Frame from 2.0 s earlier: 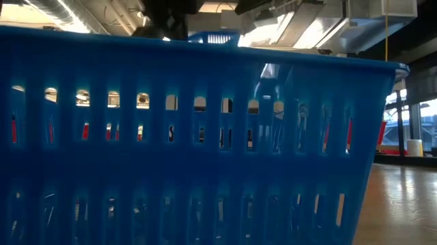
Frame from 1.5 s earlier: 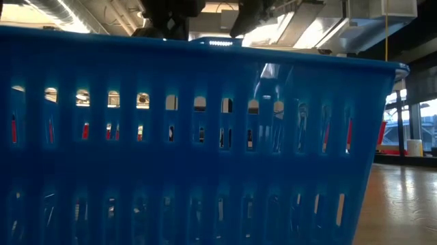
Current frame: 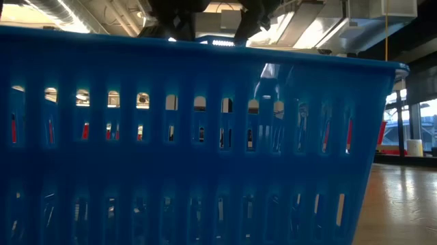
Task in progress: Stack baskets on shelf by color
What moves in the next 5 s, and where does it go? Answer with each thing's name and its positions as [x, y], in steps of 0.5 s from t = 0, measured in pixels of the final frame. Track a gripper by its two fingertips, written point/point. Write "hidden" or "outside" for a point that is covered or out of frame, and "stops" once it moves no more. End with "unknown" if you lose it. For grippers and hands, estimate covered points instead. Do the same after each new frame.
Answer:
small blue basket: [220, 52] [223, 54] [234, 58] [263, 54] [292, 55] hidden hidden hidden hidden hidden hidden
left gripper: [188, 52]/[195, 51] [185, 48]/[202, 45] [184, 38]/[204, 38] outside outside outside [190, 1]/[198, 5] [190, 1]/[198, 5] [189, 5]/[197, 9] [188, 10]/[197, 14] [188, 12]/[197, 16]
right gripper: [234, 50]/[240, 51] [235, 51]/[242, 51] [244, 52]/[250, 53] [272, 42]/[277, 43] [298, 40]/[303, 41] [311, 61]/[317, 62] [318, 81]/[324, 82] [316, 87]/[323, 88] [315, 88]/[322, 89] [311, 102]/[319, 103] [303, 109]/[321, 111]

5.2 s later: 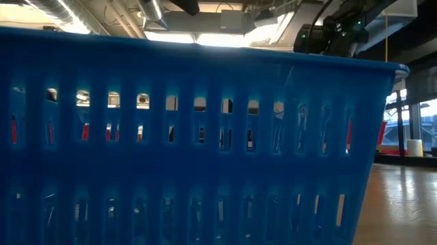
left gripper: [188, 12]/[197, 16] [167, 17]/[180, 23] [154, 20]/[170, 28] [152, 20]/[168, 28] [151, 19]/[167, 27] [148, 16]/[162, 23] [144, 10]/[157, 16] [143, 8]/[155, 12] stops
right gripper: [300, 109]/[324, 112] [307, 75]/[325, 80] [311, 54]/[326, 61] outside outside outside outside outside outside outside [341, 140]/[362, 140]

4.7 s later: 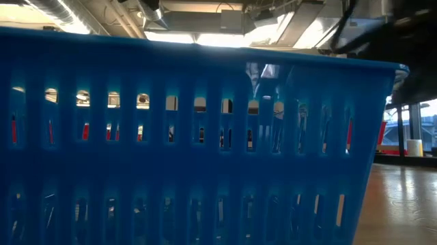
small black basket: hidden [379, 154] [302, 148] stops
left gripper: [145, 7]/[157, 10] [145, 7]/[157, 10] [145, 7]/[157, 10] [145, 7]/[157, 10] [149, 12]/[163, 20] [201, 39]/[216, 49] [213, 72]/[238, 73] [222, 101]/[253, 100] [226, 116]/[259, 114] [227, 122]/[260, 119] [230, 125]/[261, 123]
right gripper: outside [341, 140]/[362, 140] [290, 129]/[307, 131] [287, 128]/[307, 131] [283, 85]/[306, 87] [305, 19]/[324, 15] [316, 15]/[333, 11] [321, 15]/[336, 12] stops

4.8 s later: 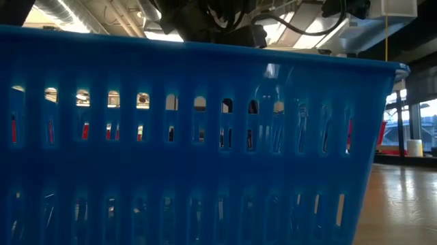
small black basket: [299, 148] [302, 148] [303, 148] [303, 148] [303, 148] [303, 148] hidden hidden hidden hidden [281, 52]
left gripper: [228, 124]/[261, 121] [231, 127]/[261, 124] [237, 129]/[258, 127] [244, 129]/[252, 128] [244, 129]/[251, 128] [244, 129]/[251, 128] [250, 114]/[256, 113] [257, 91]/[264, 90] [256, 86]/[263, 85] [255, 86]/[262, 84] [262, 70]/[268, 68]
right gripper: [322, 16]/[337, 12] [322, 16]/[337, 12] [322, 16]/[337, 12] [322, 16]/[337, 12] [322, 16]/[337, 12] [322, 16]/[337, 12] [322, 16]/[337, 12] [322, 16]/[337, 12] [328, 9]/[342, 6] [326, 21]/[335, 22] [311, 26]/[320, 27]

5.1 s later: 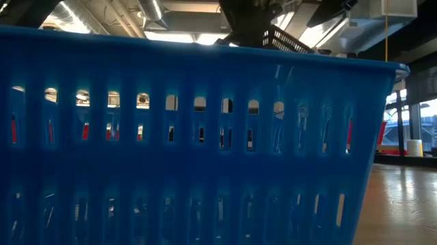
small black basket: [281, 52] [285, 45] [287, 44] [290, 42] [292, 43] [291, 44] [289, 47] [286, 53] [280, 71] [274, 88] [267, 100]
left gripper: [264, 65]/[270, 63] [268, 59]/[274, 58] [269, 58]/[276, 56] [271, 56]/[277, 55] [269, 56]/[279, 54] [265, 52]/[281, 51] [267, 45]/[280, 47] [268, 39]/[279, 44] outside outside outside
right gripper: [307, 26]/[315, 27] [306, 26]/[315, 27] [306, 28]/[315, 29] [302, 38]/[311, 38] [303, 40]/[309, 40] [303, 41]/[308, 42] [301, 43]/[307, 44] [299, 48]/[305, 49] [294, 63]/[300, 64] [290, 78]/[295, 80] [282, 90]/[287, 92]

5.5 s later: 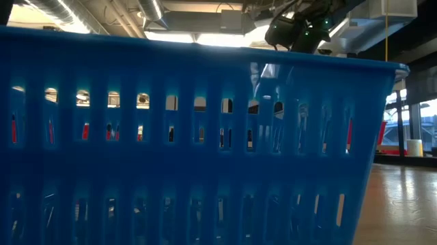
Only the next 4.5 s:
left gripper: outside outside outside outside outside [131, 29]/[141, 27] [121, 49]/[138, 50] [103, 84]/[134, 88] [85, 119]/[130, 126] [87, 121]/[130, 127]
right gripper: [274, 102]/[280, 103] [273, 103]/[280, 105] [268, 102]/[284, 106] [268, 90]/[285, 94] [268, 71]/[285, 76] outside outside outside outside outside

